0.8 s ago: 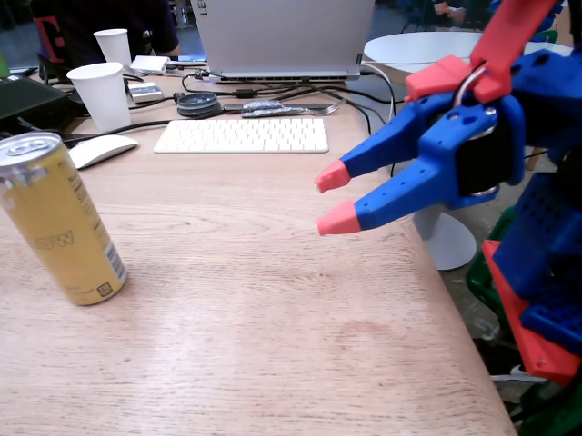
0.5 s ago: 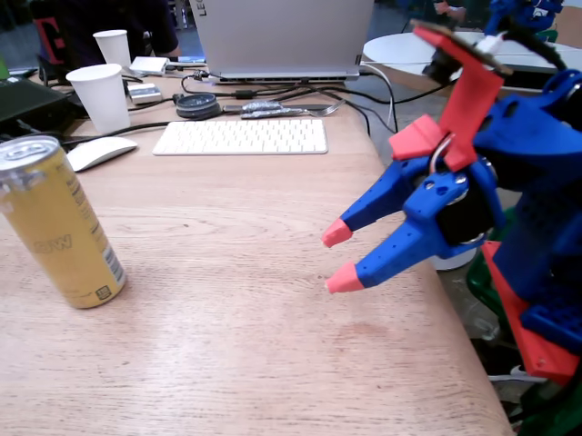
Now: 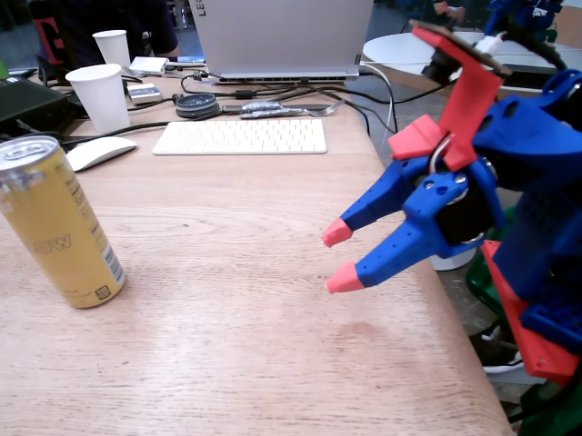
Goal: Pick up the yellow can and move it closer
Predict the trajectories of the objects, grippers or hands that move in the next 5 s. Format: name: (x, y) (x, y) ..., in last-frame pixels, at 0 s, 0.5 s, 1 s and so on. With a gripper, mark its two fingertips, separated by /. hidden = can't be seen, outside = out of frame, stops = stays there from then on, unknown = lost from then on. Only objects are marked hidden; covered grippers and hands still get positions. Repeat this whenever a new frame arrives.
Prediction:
yellow can: (62, 221) (62, 221) (62, 221) (62, 221) (62, 221) (62, 221) (62, 221) (62, 221) (62, 221) (60, 217) (50, 216)
gripper: (325, 265)/(326, 256) (325, 267)/(326, 257) (242, 192)/(248, 187) (198, 185)/(207, 181) (149, 184)/(159, 179) (128, 182)/(168, 168) (67, 170)/(119, 157) (30, 183)/(94, 167) outside/(59, 174) outside/(31, 186) outside/(16, 193)

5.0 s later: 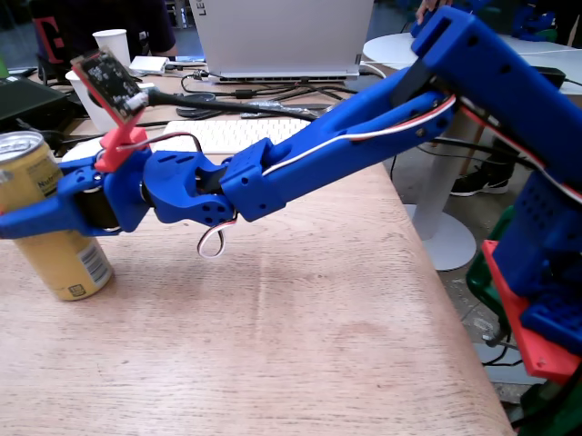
yellow can: (50, 216) (50, 216) (49, 216) (74, 201) (136, 163) (264, 156) (325, 196) (340, 214) (345, 219) (332, 198) (331, 196)
gripper: outside/(16, 193) outside/(11, 195) outside/(11, 196) outside/(20, 200) (70, 144)/(101, 137) (206, 131)/(215, 126) (257, 164)/(253, 154) (286, 213)/(283, 197) (286, 204)/(283, 189) (281, 183)/(283, 172) (280, 173)/(283, 163)

